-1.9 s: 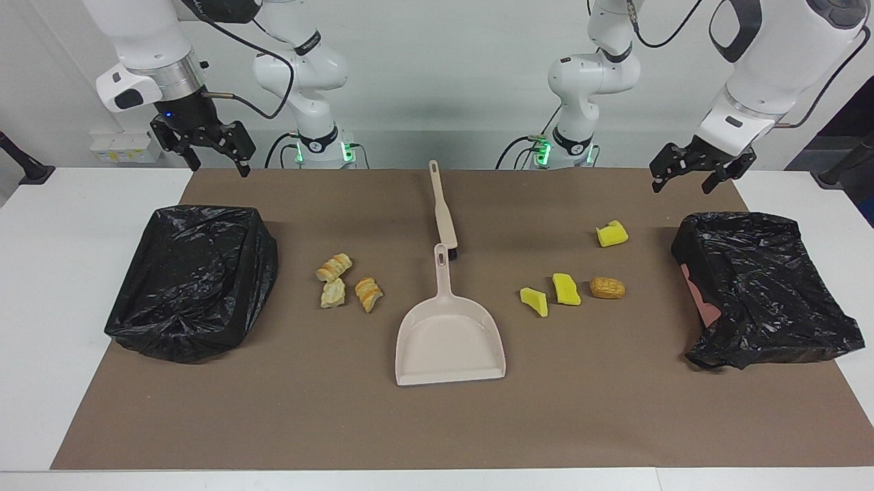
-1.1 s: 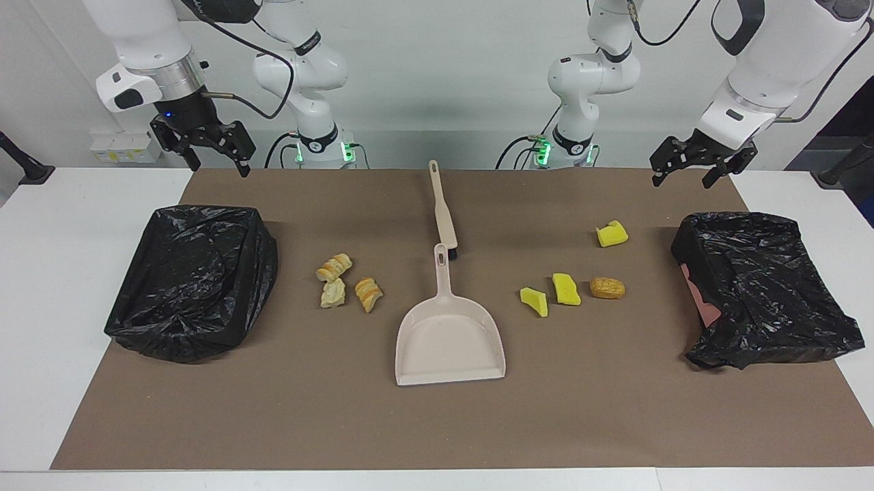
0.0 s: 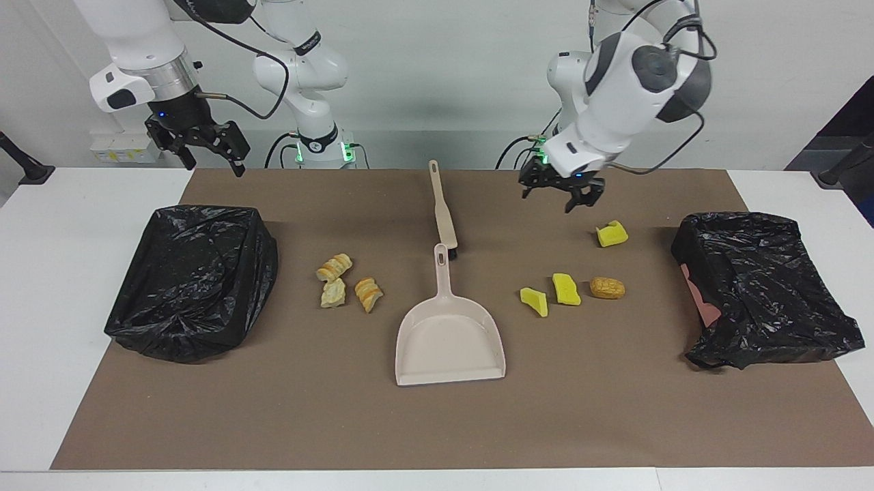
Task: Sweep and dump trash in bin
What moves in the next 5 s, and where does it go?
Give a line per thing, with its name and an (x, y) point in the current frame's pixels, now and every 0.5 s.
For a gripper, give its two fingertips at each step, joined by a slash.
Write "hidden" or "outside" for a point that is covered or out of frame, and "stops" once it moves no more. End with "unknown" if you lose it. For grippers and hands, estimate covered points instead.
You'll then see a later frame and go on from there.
beige hand brush: (444, 214) (444, 214) (444, 214) (444, 214) (445, 215) (466, 225) (508, 236) (580, 236) (618, 222) (619, 215) (597, 231)
yellow sponge piece: (612, 233) (612, 233) (612, 233) (612, 233) (612, 233) (612, 233) (612, 233) (612, 233) (612, 233) (611, 235) (589, 254)
robot's left gripper: (527, 196)/(566, 209) (454, 197)/(490, 205) (422, 184)/(454, 185) (422, 185)/(451, 184) (428, 191)/(443, 190) (441, 197)/(450, 196) (488, 210)/(497, 208) (550, 213)/(558, 208) (591, 204)/(598, 197) (589, 192)/(596, 186) (571, 208)/(578, 205)
robot's right gripper: (193, 167)/(239, 174) (194, 166)/(240, 172) (200, 160)/(244, 166) (203, 159)/(247, 165) (205, 158)/(249, 163) (205, 158)/(249, 163) (240, 167)/(286, 171) (331, 220)/(375, 222) (401, 259)/(441, 259) (422, 268)/(457, 266) (431, 272)/(443, 271)

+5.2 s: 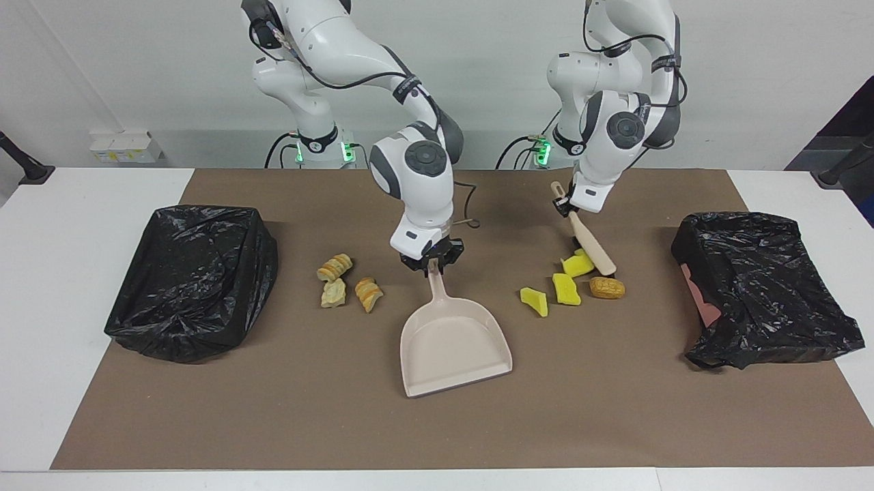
beige dustpan: (452, 340) (456, 307) (462, 267) (478, 268) (481, 273) (481, 273) (481, 273) (479, 273) (466, 279) (390, 266) (282, 240)
beige hand brush: (589, 239) (569, 247) (586, 254) (635, 271) (611, 282) (553, 274) (500, 258) (524, 267) (557, 269) (540, 254) (505, 232)
yellow sponge piece: (579, 263) (554, 272) (556, 274) (571, 276) (569, 275) (532, 258) (506, 255) (497, 258) (487, 264) (415, 249) (309, 219)
yellow sponge piece: (565, 288) (559, 296) (559, 297) (559, 297) (557, 297) (510, 295) (477, 288) (481, 291) (465, 299) (386, 287) (275, 260)
yellow sponge piece: (534, 300) (534, 300) (534, 300) (534, 300) (532, 300) (488, 300) (462, 288) (462, 289) (444, 296) (363, 283) (251, 257)
brown oval bread roll: (606, 288) (600, 293) (598, 297) (600, 296) (590, 296) (535, 291) (481, 273) (500, 282) (485, 290) (407, 279) (298, 253)
robot's left gripper: (563, 216)/(570, 213) (543, 222)/(552, 220) (562, 226)/(571, 223) (615, 241)/(624, 239) (597, 254)/(606, 254) (544, 245)/(553, 246) (493, 227)/(502, 229) (514, 232)/(523, 234) (549, 236)/(558, 236) (530, 231)/(539, 230) (486, 199)/(495, 199)
robot's right gripper: (425, 276)/(438, 274) (400, 256)/(410, 247) (401, 251)/(405, 240) (417, 253)/(421, 243) (419, 252)/(423, 242) (419, 252)/(423, 242) (419, 252)/(423, 242) (418, 253)/(422, 243) (407, 257)/(412, 248) (324, 238)/(332, 228) (200, 207)/(211, 196)

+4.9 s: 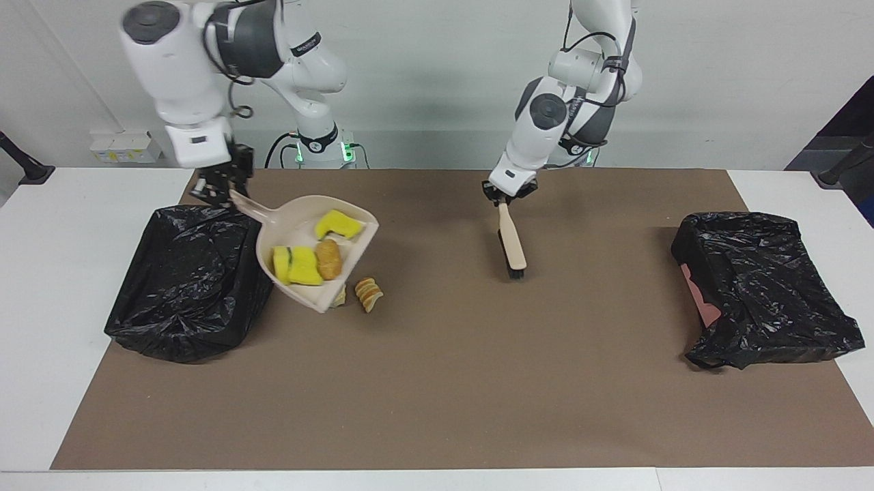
beige dustpan: (313, 245) (202, 226) (156, 217) (154, 225) (146, 234) (140, 236) (138, 229) (147, 224) (148, 211) (144, 221) (152, 225)
beige hand brush: (509, 235) (494, 225) stops
yellow sponge piece: (339, 225) (230, 203) (182, 199) (178, 206) (173, 216) (169, 220) (171, 217) (184, 217) (187, 209) (190, 224) hidden
yellow sponge piece: (305, 266) (197, 244) (167, 239) (177, 251) (185, 268) (187, 273) stops
yellow sponge piece: (281, 263) (173, 242) (140, 237) (152, 249) (162, 263) (168, 260) (172, 264) (177, 268) (170, 269) (163, 278) hidden
brown oval bread roll: (328, 259) (221, 238) (194, 233) (228, 240) stops
robot's left gripper: (495, 205)/(504, 205) (480, 202)/(491, 200) (497, 222)/(529, 219) (551, 240)/(585, 238) (621, 244)/(659, 243) (658, 219)/(701, 217) (670, 193)/(715, 192) (666, 189)/(710, 188) (665, 185)/(709, 184) (661, 178)/(705, 177) (651, 177)/(695, 177)
robot's right gripper: (233, 211)/(243, 200) (113, 190)/(124, 179) (62, 194)/(68, 181) (63, 202)/(67, 189) (58, 201)/(64, 188) (57, 192)/(64, 180) (64, 179)/(73, 167) (97, 162)/(107, 152) (101, 143)/(112, 135) (88, 168)/(96, 157) (89, 162)/(98, 153)

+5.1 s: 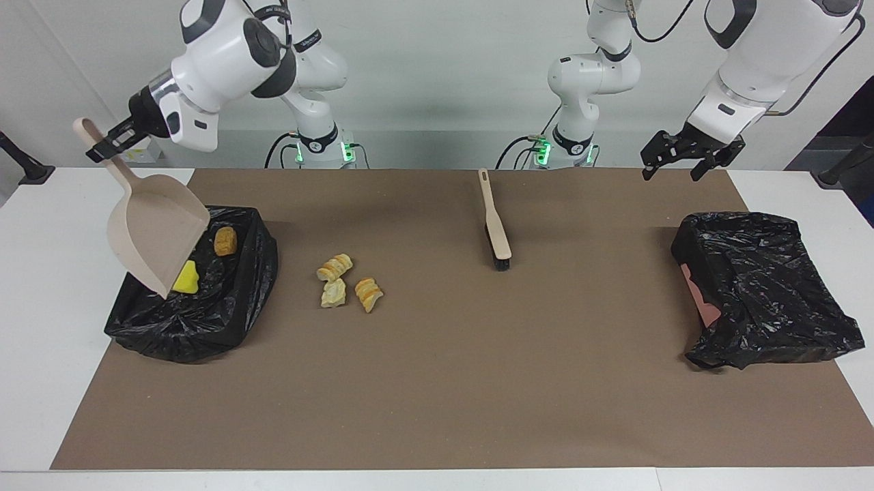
beige dustpan: (154, 225) (231, 249) (328, 276) (415, 313) (489, 346) (494, 352) stops
robot's left gripper: (648, 177)/(693, 177) (648, 177)/(693, 177) (647, 176)/(692, 176) (645, 174)/(689, 174) (645, 178)/(689, 178) (639, 185)/(683, 186) (619, 215)/(663, 217) (571, 249)/(614, 253) (513, 278)/(554, 280) (472, 286)/(510, 289) (478, 288)/(505, 290)
robot's right gripper: (92, 157)/(103, 149) (175, 175)/(190, 171) (297, 203)/(312, 201) (404, 241)/(418, 241) (480, 276)/(494, 276) (483, 284)/(497, 284) (473, 259)/(509, 257) (470, 201)/(505, 197) (468, 193)/(499, 187) (473, 195)/(491, 191) (477, 195)/(486, 193)

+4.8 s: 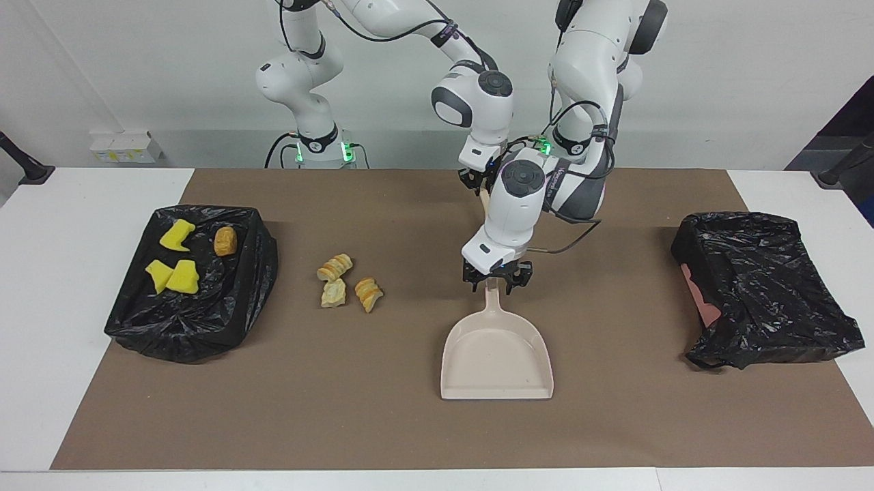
beige dustpan: (496, 349) (494, 350) (503, 352) (506, 345) (489, 313) (461, 285) (449, 272) (443, 269) (466, 279) (504, 288) (582, 281)
beige hand brush: (494, 224) (485, 221) (417, 232) (350, 243) (309, 255) (332, 257) (381, 253) (417, 246) (411, 225) (438, 200) (456, 204)
small striped croissant: (335, 266) (335, 266) (335, 266) (335, 266) (335, 266) (352, 262) (400, 253) (438, 251) (464, 260) (503, 266) (577, 260)
small striped croissant: (333, 293) (333, 293) (333, 293) (333, 293) (333, 293) (351, 290) (400, 282) (439, 277) (466, 288) (509, 296) (586, 290)
small striped croissant: (367, 293) (367, 293) (367, 293) (367, 293) (367, 293) (378, 294) (419, 289) (452, 284) (481, 294) (524, 305) (602, 300)
robot's left gripper: (474, 289)/(507, 292) (486, 290)/(499, 290) (517, 295)/(531, 298) (548, 293)/(559, 303) (551, 288)/(556, 300) (515, 260)/(518, 271) (499, 246)/(502, 255) (494, 248)/(497, 257) (522, 263)/(526, 273) (571, 268)/(576, 280) (648, 262)/(655, 274)
robot's right gripper: (477, 195)/(487, 193) (471, 193)/(480, 192) (418, 186)/(428, 186) (346, 204)/(357, 206) (305, 214)/(315, 215) (326, 223)/(335, 223) (371, 216)/(381, 215) (414, 211)/(424, 210) (398, 186)/(408, 184) (428, 159)/(437, 158) (457, 174)/(465, 174)

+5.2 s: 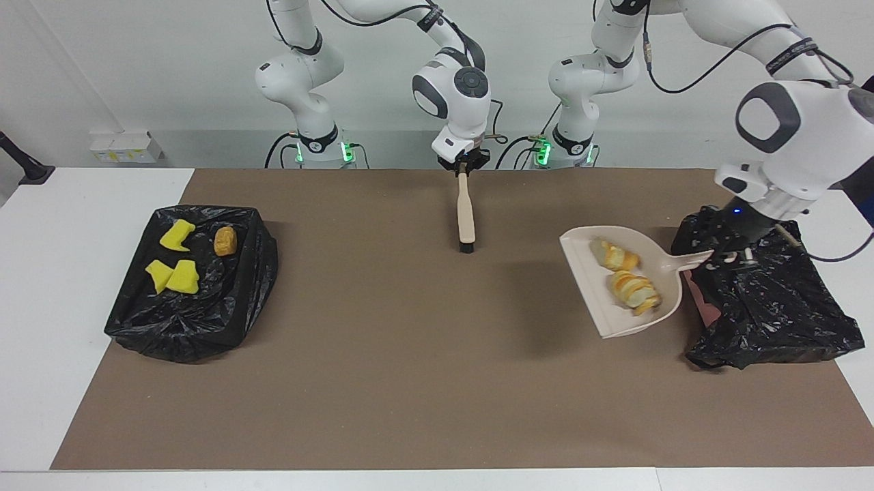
beige dustpan: (624, 277) (707, 265) (783, 259) (818, 263) (840, 248) (832, 246) (777, 266) (713, 282) (637, 291) (564, 304) (503, 325)
small striped croissant: (617, 256) (694, 245) (761, 241) (767, 257) (743, 266) (743, 266) hidden hidden (743, 266) stops
small striped croissant: (627, 286) (709, 274) (775, 272) (769, 292) (742, 307) (742, 307) (742, 307) hidden (742, 307) stops
small striped croissant: (643, 296) (726, 281) (803, 272) (805, 285) (758, 299) (758, 299) (758, 299) hidden (758, 299) stops
robot's left gripper: (689, 259)/(697, 271) (774, 237)/(783, 249) (866, 219)/outside outside outside outside (823, 197)/(840, 204) (732, 214)/(748, 219) (637, 221)/(652, 224) (544, 234)/(558, 235) (483, 262)/(495, 262)
robot's right gripper: (457, 176)/(466, 175) (455, 179)/(465, 179) (446, 187)/(479, 183) (409, 202)/(447, 201) (366, 202)/(409, 204) (300, 193)/(347, 195) (227, 187)/(275, 191) (181, 169)/(227, 176) (178, 169)/(225, 174) (185, 169)/(233, 172) (191, 158)/(239, 161)

